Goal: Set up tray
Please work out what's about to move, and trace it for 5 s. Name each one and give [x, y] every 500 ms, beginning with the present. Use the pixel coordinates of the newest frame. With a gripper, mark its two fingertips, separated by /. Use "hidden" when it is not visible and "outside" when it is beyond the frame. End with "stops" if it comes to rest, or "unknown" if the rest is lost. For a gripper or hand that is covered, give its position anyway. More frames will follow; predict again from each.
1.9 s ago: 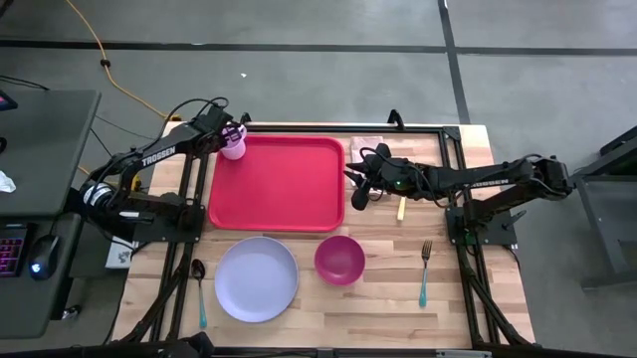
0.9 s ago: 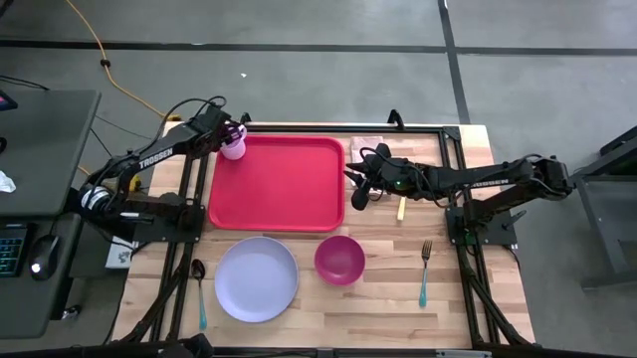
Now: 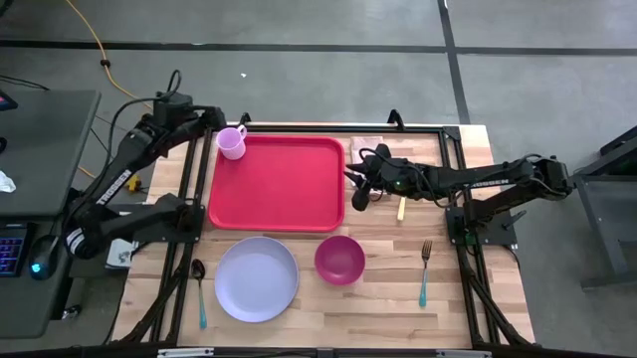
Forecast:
robot's left gripper: [209, 118]/[223, 114] [207, 127]/[220, 124] [209, 129]/[220, 127] [211, 131]/[220, 130] [213, 132]/[222, 131] [228, 126]/[233, 126] [267, 145]/[274, 149] [267, 180]/[275, 188] [255, 218]/[265, 226] [241, 231]/[253, 240] [235, 237]/[248, 247]
robot's right gripper: [343, 172]/[345, 168] [362, 167]/[364, 163] [386, 161]/[388, 156] [399, 160]/[402, 157] [402, 162]/[405, 159] [403, 168]/[405, 165] [402, 169]/[404, 166] [397, 174]/[399, 172] [394, 178]/[396, 175] [393, 180]/[395, 177] [392, 185]/[393, 182]

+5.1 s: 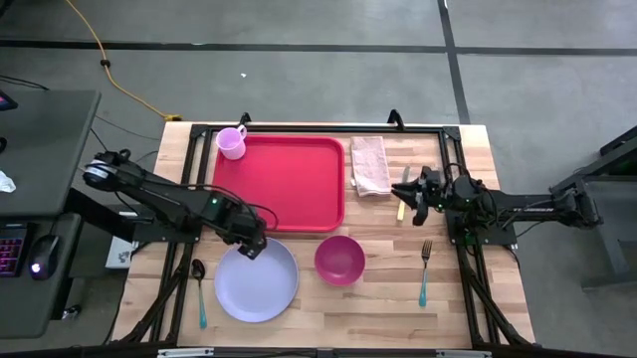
lavender plate: [257, 279] [257, 279] [257, 279] [257, 279] [256, 279] [256, 278] [255, 277] [260, 283] [263, 281] [262, 271] [264, 257]
robot's left gripper: [236, 239]/[249, 249] [232, 244]/[245, 255] [223, 244]/[237, 254] [220, 243]/[233, 254] [224, 245]/[234, 254] [223, 249]/[233, 257] [228, 251]/[232, 255] [234, 253]/[234, 253] [236, 253]/[236, 253] [229, 248]/[229, 248] [226, 241]/[226, 241]

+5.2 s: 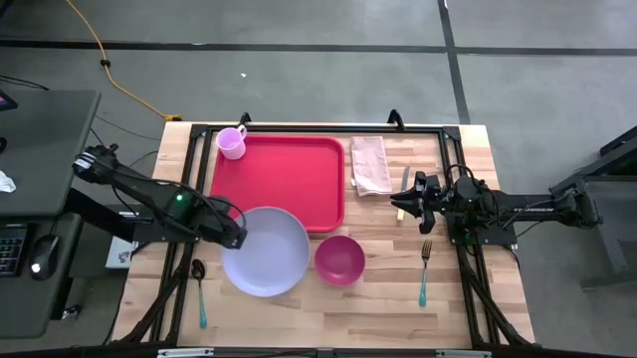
lavender plate: [265, 252] [264, 232] [265, 210] [266, 191] [262, 183] [269, 176] [276, 173] [278, 184] [275, 182] stops
robot's left gripper: [227, 236]/[227, 236] [221, 223]/[221, 223] [224, 214]/[224, 214] [229, 200]/[229, 200] [226, 199]/[226, 199] [230, 193]/[230, 193] [242, 186]/[242, 186] [243, 198]/[243, 198] [234, 198]/[234, 198] stops

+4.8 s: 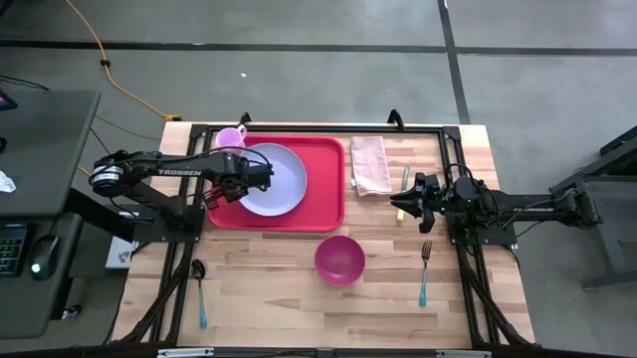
robot's left gripper: [235, 195]/[236, 194] [234, 195]/[237, 194] [232, 196]/[239, 193] [254, 176]/[263, 175] [302, 180]/[307, 182] [311, 209]/[315, 211] [314, 219]/[318, 221] [315, 217]/[319, 219] [313, 223]/[318, 224] stops
robot's right gripper: [390, 202]/[390, 198] [390, 202]/[390, 198] [390, 202]/[390, 198] [390, 202]/[390, 198] [390, 201]/[390, 197] [390, 203]/[390, 199] [390, 206]/[390, 202] [390, 208]/[390, 204] [391, 214]/[390, 210] stops

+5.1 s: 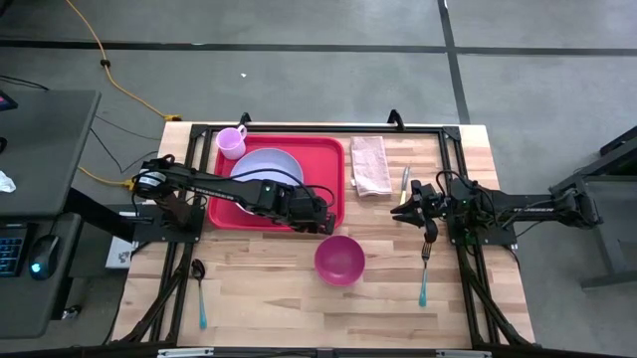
magenta bowl: [339, 261] [339, 261] [339, 261] [339, 261] [339, 261] [339, 261] [339, 260] [338, 260] [338, 259] [327, 251] [316, 244]
robot's left gripper: [314, 224]/[319, 225] [316, 235]/[330, 238] [311, 240]/[326, 245] [309, 243]/[324, 249] [310, 245]/[325, 250] [313, 245]/[328, 251] [308, 244]/[321, 250] [313, 246]/[316, 248] [316, 249]/[316, 249] [300, 239]/[300, 239] [293, 228]/[294, 228]

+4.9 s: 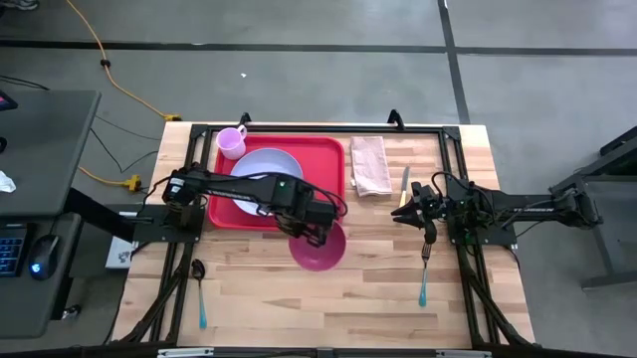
magenta bowl: [317, 244] [315, 230] [313, 205] [292, 192] [270, 185] [263, 178] stops
robot's left gripper: [294, 229]/[294, 229] [295, 216]/[295, 216] [294, 186]/[295, 187] [272, 175]/[272, 175] [248, 175]/[249, 175] [247, 168]/[247, 168] [245, 168]/[245, 168] [246, 171]/[246, 171] [244, 170]/[246, 170] stops

